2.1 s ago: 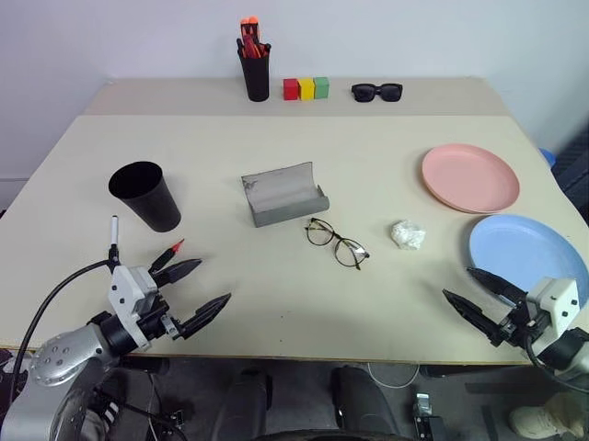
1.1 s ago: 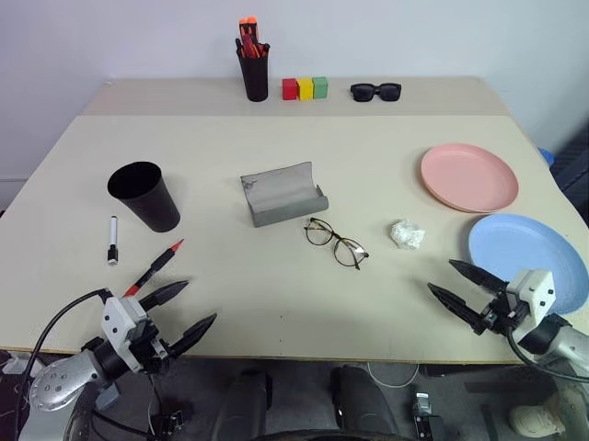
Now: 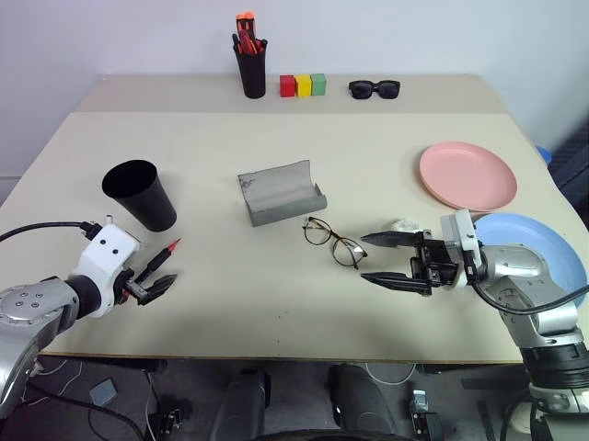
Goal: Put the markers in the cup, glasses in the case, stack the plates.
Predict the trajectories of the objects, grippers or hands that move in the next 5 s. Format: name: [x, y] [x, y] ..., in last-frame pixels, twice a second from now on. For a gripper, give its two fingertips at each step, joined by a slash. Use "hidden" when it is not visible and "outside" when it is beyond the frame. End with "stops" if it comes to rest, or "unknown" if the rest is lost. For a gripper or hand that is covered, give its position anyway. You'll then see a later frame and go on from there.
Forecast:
red and black marker: [154, 266] [151, 270] [153, 247] [166, 183] [145, 137] [132, 140] [118, 143] [113, 143] [111, 139] [115, 148] [130, 179]
left gripper: [134, 252]/[178, 275] [130, 254]/[172, 278] [137, 233]/[172, 253] [157, 176]/[176, 186] [139, 133]/[149, 133] [126, 139]/[137, 139] [114, 146]/[124, 145] [109, 147]/[119, 145] [107, 142]/[118, 140] [101, 142]/[123, 141] [72, 137]/[134, 134]
right gripper: [361, 238]/[360, 275] [347, 232]/[348, 270] [336, 220]/[335, 258] [333, 199]/[326, 236] [327, 183]/[316, 218] [324, 183]/[313, 218] [321, 184]/[310, 218] stops

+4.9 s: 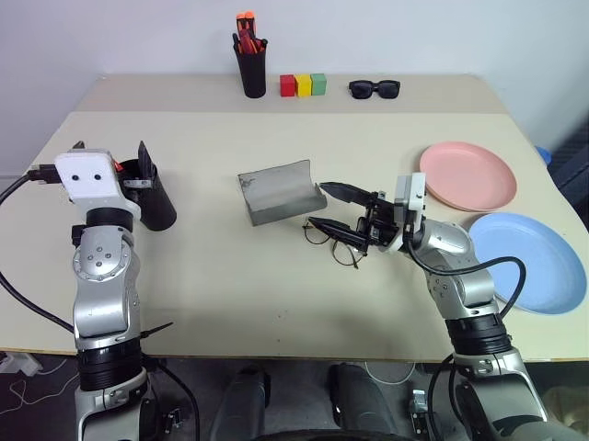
white marker with black cap: hidden hidden [111, 240] [111, 240] [111, 240] [109, 239] [107, 239] [101, 243] [161, 234] [237, 219] [144, 91]
left gripper: [81, 141]/[142, 141] [35, 117]/[104, 110] [14, 217]/[63, 219] [70, 237]/[116, 234] [81, 244]/[125, 239] [87, 244]/[120, 240] [94, 243]/[114, 241] [96, 246]/[106, 244] [155, 235]/[165, 236] [232, 218]/[240, 223] [139, 94]/[149, 95]
right gripper: [319, 185]/[308, 219] [318, 184]/[307, 218] [314, 207]/[306, 240] [307, 240]/[307, 278] [301, 230]/[302, 268] [301, 232]/[302, 271] [302, 235]/[302, 274] [302, 236]/[303, 276] [304, 231]/[304, 270] [307, 225]/[306, 263] [318, 194]/[307, 229]

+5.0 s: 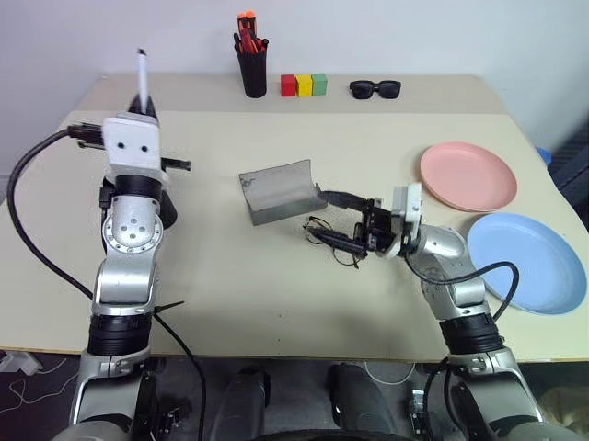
white marker with black cap: [144, 91] [91, 121] [90, 131] hidden hidden hidden hidden hidden hidden hidden hidden
gray glasses case: [282, 194] [282, 194] [282, 194] [282, 194] [282, 194] [282, 194] [282, 194] [280, 188] [276, 212] [284, 215] [292, 218]
round thin-framed eyeglasses: [335, 242] [335, 242] [335, 242] [335, 242] [335, 242] [335, 242] [335, 242] [335, 242] [337, 250] [337, 253] [338, 255]
left gripper: [139, 94]/[149, 95] [87, 124]/[98, 123] [87, 136]/[98, 134] [140, 151]/[152, 160] [196, 167]/[211, 189] [243, 183]/[258, 216] [262, 194]/[275, 226] [272, 203]/[277, 211] [263, 232]/[267, 240] [269, 235]/[272, 242] [275, 238]/[277, 245]
right gripper: [318, 194]/[307, 229] [317, 175]/[307, 212] [310, 172]/[301, 209] [330, 184]/[318, 218] [354, 200]/[340, 231] [382, 209]/[365, 238] [396, 211]/[376, 240] [400, 214]/[380, 243] [399, 218]/[380, 246] [397, 217]/[378, 246] [394, 217]/[375, 245]

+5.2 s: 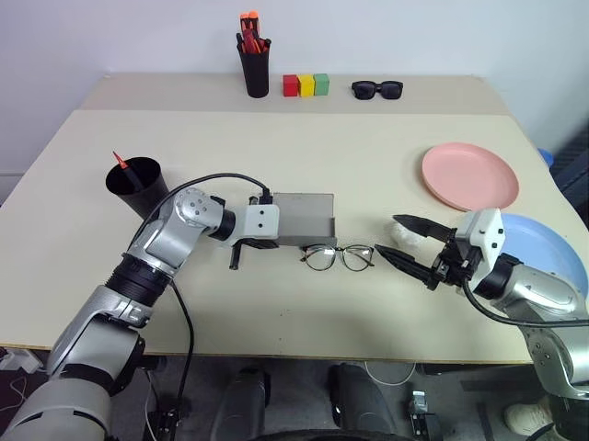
gray glasses case: [295, 220] [293, 218] [290, 215] [289, 210] [289, 210] [289, 210] [289, 210] [289, 210] [285, 210] stops
left gripper: [278, 240]/[279, 246] [276, 239]/[277, 246] [273, 229]/[275, 244] [275, 206]/[280, 243] [267, 216]/[272, 259] [246, 244]/[248, 293] [250, 254]/[255, 302] [248, 258]/[253, 306] [249, 260]/[254, 308] [253, 259]/[258, 307] [257, 257]/[262, 305]
right gripper: [393, 217]/[375, 245] [393, 217]/[375, 246] [388, 214]/[370, 243] [379, 228]/[364, 258] [362, 235]/[357, 266] [354, 228]/[356, 257] [346, 232]/[348, 261] [334, 241]/[338, 270] [328, 244]/[334, 272] [328, 245]/[333, 263] [331, 249]/[332, 254]

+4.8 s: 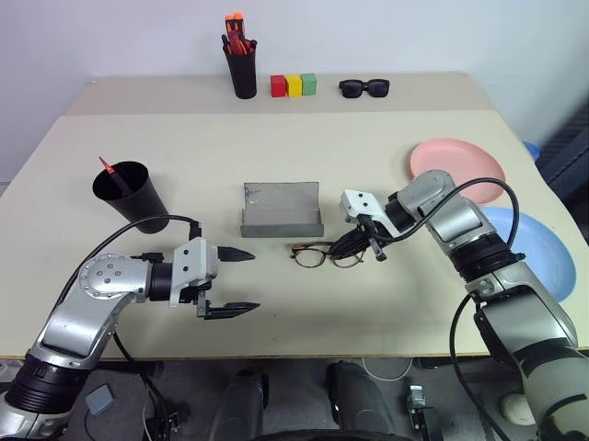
round thin-framed eyeglasses: [328, 254] [333, 248] [329, 220] [281, 190] [271, 200] [272, 201] [282, 214] [283, 217] [283, 217] [290, 216] [292, 216]
left gripper: [256, 257]/[260, 305] [259, 256]/[264, 304] [256, 222]/[274, 262] [248, 218]/[273, 253] [234, 221]/[263, 255] [234, 220]/[263, 255] [233, 226]/[263, 258] [234, 212]/[265, 244] [240, 154]/[258, 164] [246, 148]/[253, 153] [259, 168]/[263, 173]
right gripper: [329, 250]/[329, 255] [334, 248]/[336, 254] [334, 220]/[335, 227] [283, 191]/[284, 198] [271, 202]/[272, 209] [272, 204]/[273, 210] [280, 205]/[280, 227] [296, 185]/[296, 221] [351, 209]/[339, 246] [362, 232]/[342, 270] [387, 242]/[363, 276]

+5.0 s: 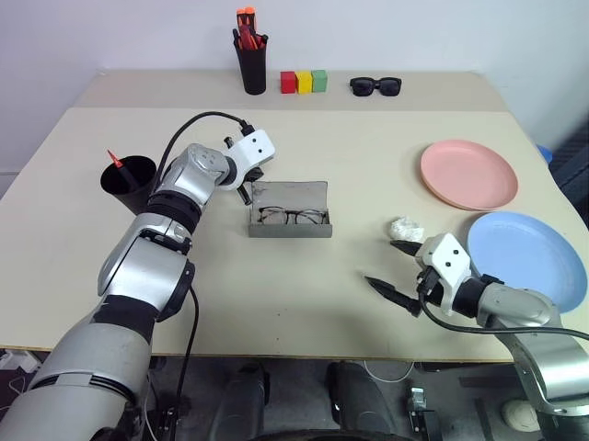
gray glasses case: [289, 210] [301, 226] [304, 235] stops
round thin-framed eyeglasses: [292, 216] [302, 229] hidden hidden hidden hidden hidden hidden hidden hidden hidden
blue plate: [526, 263] [526, 263] [526, 263] [526, 263] [526, 263] [526, 263] [526, 263] [548, 264] [560, 184] [492, 156] [463, 171]
left gripper: [260, 170]/[264, 175] [278, 194]/[280, 200] [287, 215]/[289, 220] [302, 180]/[305, 184] [357, 194]/[362, 215] [357, 216]/[354, 258] [351, 226]/[346, 274] [345, 225]/[342, 273] [341, 221]/[341, 268] [322, 222]/[329, 267] [315, 220]/[324, 264]
right gripper: [389, 243]/[364, 277] [401, 239]/[373, 271] [405, 238]/[379, 269] [436, 207]/[398, 234] [492, 232]/[448, 251] [506, 256]/[461, 271] [500, 269]/[468, 279] [503, 263]/[489, 266] [512, 190]/[501, 193] [457, 165]/[446, 170] [444, 157]/[421, 175]

